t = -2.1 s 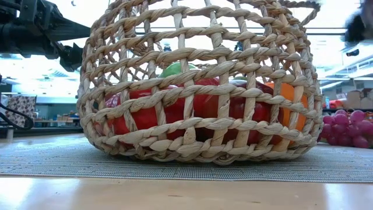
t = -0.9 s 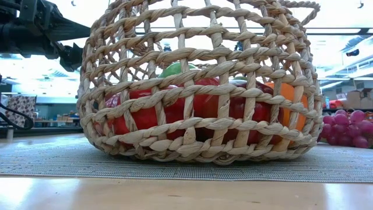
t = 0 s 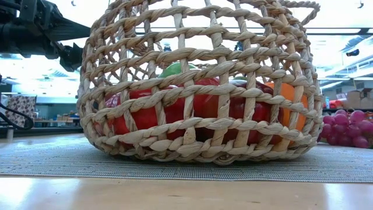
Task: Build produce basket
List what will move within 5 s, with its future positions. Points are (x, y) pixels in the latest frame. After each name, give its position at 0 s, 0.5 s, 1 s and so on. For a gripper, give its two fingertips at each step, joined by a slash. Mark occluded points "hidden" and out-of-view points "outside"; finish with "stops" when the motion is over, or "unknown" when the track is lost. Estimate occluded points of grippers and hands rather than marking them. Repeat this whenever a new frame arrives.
dark red apple: hidden hidden hidden (205, 4) (193, 24) (188, 45) (194, 59) (203, 70) (210, 79) stops
robot's right gripper: outside outside outside/(208, 15) outside/(207, 12) (191, 17)/(198, 48) (185, 44)/(182, 63) (191, 31)/(191, 50) (231, 26)/(234, 29) (280, 65)/(284, 59) (315, 88)/(314, 86) (343, 114)/(346, 109)

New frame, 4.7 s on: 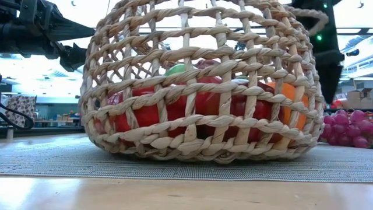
woven basket: (203, 81) (201, 81) (201, 80) (201, 80) (199, 80) (175, 80) (143, 80) (145, 80) stops
dark red apple: (212, 78) (209, 80) (209, 82) (209, 83) (208, 83) (195, 84) (178, 85) stops
green pear: hidden hidden hidden hidden hidden hidden (337, 132) (330, 131) stops
bunch of purple grapes: (347, 129) (347, 129) (347, 129) (347, 129) (347, 129) (331, 129) (307, 128) stops
robot's right gripper: (328, 102)/(329, 97) (337, 104)/(341, 101) (339, 73)/(351, 77) (365, 89)/outside (366, 113)/(366, 109) (363, 133)/(356, 129) (338, 122)/(337, 119) (305, 125)/(307, 119) (312, 134)/(310, 128) (296, 122)/(298, 120) (289, 121)/(293, 121)

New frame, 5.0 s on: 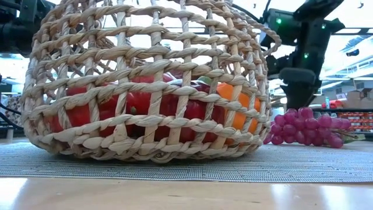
green pear: (328, 131) (326, 131) (322, 114) (288, 59) hidden hidden hidden hidden hidden hidden (158, 52)
robot's right gripper: (289, 121)/(293, 121) (294, 138)/(298, 135) (301, 131)/(303, 129) (271, 69)/(277, 70) outside outside outside outside outside (148, 25)/(144, 19) (147, 63)/(143, 56)

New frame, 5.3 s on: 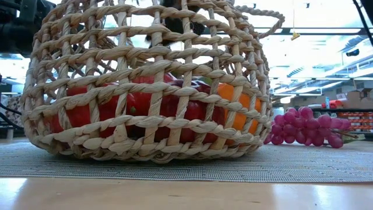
bunch of purple grapes: (307, 128) (307, 128) (307, 128) (307, 128) (307, 128) (307, 128) (308, 128) (309, 128) (305, 127) (290, 106) (281, 55)
robot's right gripper: (152, 56)/(149, 47) outside outside (308, 46)/(303, 56) (296, 90)/(294, 87) (298, 100)/(291, 98) (290, 109)/(283, 109) (290, 132)/(282, 126) (279, 132)/(278, 125) (269, 109)/(272, 106) (265, 46)/(274, 41)

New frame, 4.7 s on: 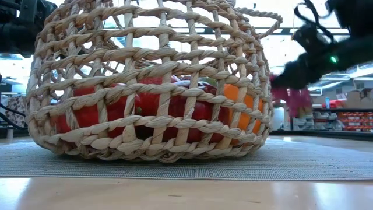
bunch of purple grapes: (284, 94) (280, 28) hidden hidden hidden (174, 28) (158, 62) (164, 73) stops
robot's right gripper: (267, 88)/(273, 84) (265, 27)/(274, 20) outside outside outside outside/(165, 10) (154, 26)/(156, 37) outside outside outside/(270, 14) (306, 4)/(286, 24)

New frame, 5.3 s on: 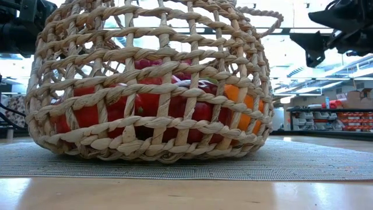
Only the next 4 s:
robot's right gripper: (306, 19)/(289, 37) (308, 5)/(291, 26) stops

